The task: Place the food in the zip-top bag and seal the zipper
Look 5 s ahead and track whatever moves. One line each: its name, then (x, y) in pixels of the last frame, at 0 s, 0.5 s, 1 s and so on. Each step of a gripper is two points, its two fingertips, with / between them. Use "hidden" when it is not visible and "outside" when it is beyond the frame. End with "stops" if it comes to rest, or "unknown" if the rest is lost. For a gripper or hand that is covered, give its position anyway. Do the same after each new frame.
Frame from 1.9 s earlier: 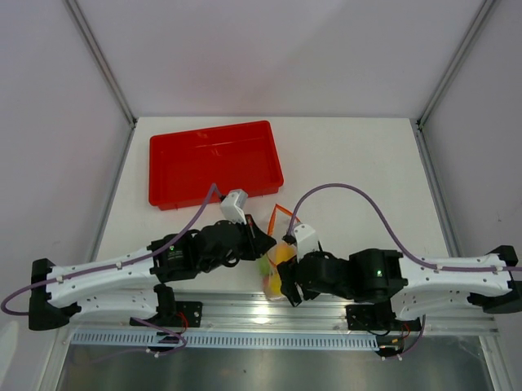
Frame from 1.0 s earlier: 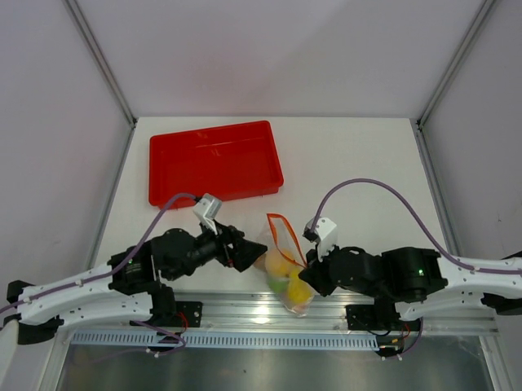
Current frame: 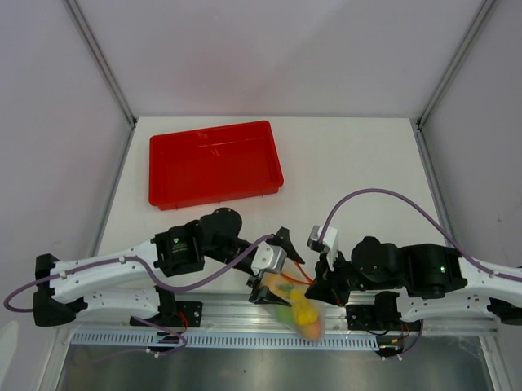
clear zip-top bag with orange zipper: (298, 301) (296, 303) (290, 300) (286, 290) (285, 288) (285, 288) (282, 292) stops
orange with leaf: (284, 287) (283, 285) (272, 292) (266, 288) (266, 287) (266, 288) stops
yellow pear: (303, 310) (306, 311) (307, 305) (301, 293) (299, 289) (300, 290) (298, 294) stops
green apple: (286, 310) (291, 309) (291, 307) (287, 300) (287, 298) (288, 299) (284, 302) stops
pink peach: (310, 327) (315, 325) (316, 317) (315, 305) (315, 301) (315, 302) (312, 307) stops
brown kiwi: (268, 289) (265, 293) (265, 305) (262, 303) (262, 302) (262, 303) (260, 306) stops
robot's left gripper: (304, 265)/(292, 304) (313, 269)/(301, 305) (298, 287)/(298, 287) (284, 275)/(284, 275) (286, 274)/(286, 274) (285, 275)/(285, 275) (294, 265)/(295, 280) (304, 270)/(304, 278) (304, 273)/(304, 274) (302, 272)/(302, 273) (292, 275)/(292, 276)
robot's right gripper: (306, 293)/(306, 292) (306, 296)/(306, 296) (306, 294)/(312, 282) (316, 285)/(332, 264) (305, 274)/(309, 267) (307, 271)/(307, 271) (299, 275)/(299, 275) (298, 278)/(298, 278) (300, 277)/(300, 277) (305, 272)/(305, 272) (299, 280)/(299, 280)

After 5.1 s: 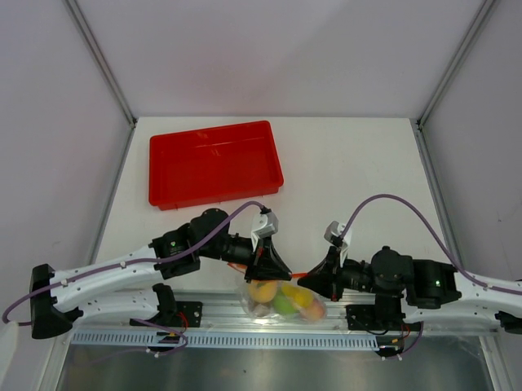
clear zip-top bag with orange zipper: (281, 293) (280, 293) (280, 293) (281, 292) (283, 290) (283, 287) (283, 285) (283, 284) (281, 281) (278, 279) (280, 277)
yellow pear: (299, 296) (299, 296) (299, 296) (299, 295) (301, 291) (298, 285) (296, 281) (295, 280) (296, 280) (294, 278) (299, 276)
green apple: (285, 304) (285, 304) (285, 304) (285, 303) (287, 300) (285, 296) (284, 295) (282, 296) (284, 296) (281, 293) (288, 294)
pink peach: (312, 310) (312, 310) (312, 310) (313, 309) (314, 306) (310, 298) (307, 292) (307, 291) (309, 292) (304, 290) (311, 291)
robot's left gripper: (292, 275)/(292, 276) (291, 277)/(291, 278) (291, 277)/(291, 278) (291, 274)/(291, 275) (284, 272)/(284, 273) (268, 273)/(269, 274) (257, 274)/(257, 275) (245, 274)/(246, 275) (232, 272)/(232, 273) (224, 265)/(225, 267) (213, 244)/(231, 263)
robot's right gripper: (297, 281)/(297, 280) (296, 278)/(297, 275) (296, 275)/(296, 275) (300, 269)/(300, 269) (309, 260)/(309, 260) (314, 256)/(314, 256) (321, 254)/(321, 254) (324, 253)/(324, 253) (326, 251)/(326, 251) (326, 251)/(326, 251) (318, 248)/(318, 248)

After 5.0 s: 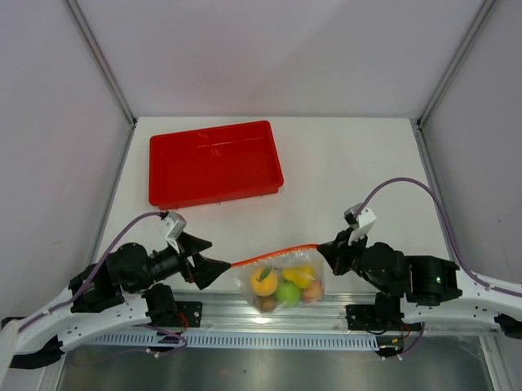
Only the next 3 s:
clear zip-top bag with orange zipper: (280, 277) (303, 236) (325, 212) (330, 197) (329, 192) stops
orange with leaf: (264, 281) (289, 240) (312, 214) (320, 195) (321, 187) stops
yellow pear: (299, 276) (318, 246) (337, 226) (343, 207) (344, 197) stops
green apple: (288, 294) (303, 263) (321, 238) (330, 217) (333, 209) stops
pink peach: (312, 291) (328, 268) (344, 247) (352, 224) (356, 214) stops
brown kiwi: (266, 301) (279, 262) (298, 231) (309, 207) (311, 202) stops
robot's left gripper: (213, 244)/(230, 262) (215, 241)/(233, 259) (227, 242)/(244, 261) (237, 231)/(258, 246) (239, 224)/(259, 236) (232, 220)/(254, 222) (225, 237)/(243, 235)
robot's right gripper: (318, 245)/(318, 245) (348, 197)/(348, 197) (369, 179)/(369, 179) (367, 165)/(367, 165) (359, 157)/(364, 159) (341, 149)/(367, 155) (331, 207)/(358, 211)

